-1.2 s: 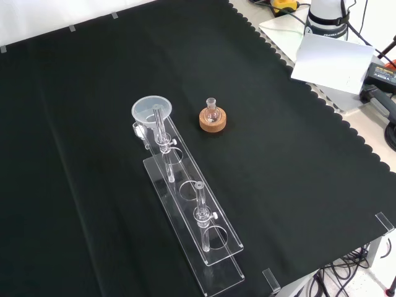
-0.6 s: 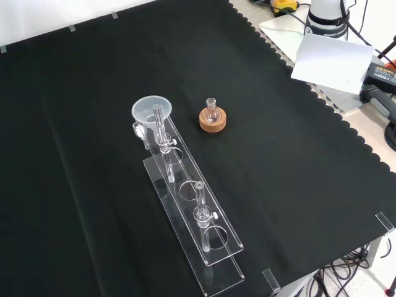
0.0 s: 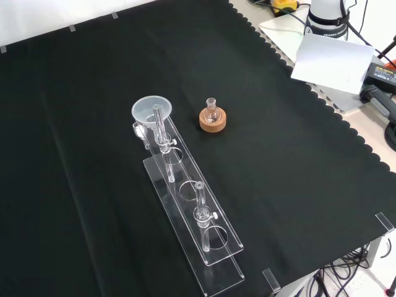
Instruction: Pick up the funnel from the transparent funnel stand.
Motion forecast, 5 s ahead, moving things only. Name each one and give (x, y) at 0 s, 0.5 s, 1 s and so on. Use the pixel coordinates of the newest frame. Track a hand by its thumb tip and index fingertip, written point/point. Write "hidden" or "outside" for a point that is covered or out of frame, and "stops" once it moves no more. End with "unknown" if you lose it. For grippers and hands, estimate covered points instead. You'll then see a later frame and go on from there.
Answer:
five-fingered robot hand: outside outside outside (179, 65)/(121, 59) (187, 90)/(121, 87) (192, 103)/(121, 105) (191, 106)/(122, 110) (191, 108)/(123, 114) (179, 107)/(113, 112) (183, 111)/(119, 119) (181, 111)/(117, 118)

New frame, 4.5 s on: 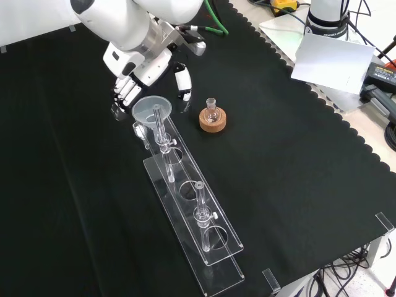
translucent plastic funnel: (152, 113) (152, 113) (152, 113) (152, 113) (152, 113) (152, 113) (152, 113) (152, 113) (153, 111) (155, 102) (155, 81)
five-fingered robot hand: (183, 111)/(119, 119) (181, 111)/(117, 118) (178, 111)/(115, 118) (177, 109)/(114, 115) (178, 106)/(115, 113) (179, 106)/(116, 114) (180, 110)/(117, 119) (181, 115)/(120, 124) (180, 116)/(128, 124) (179, 110)/(133, 112) (178, 92)/(130, 86)

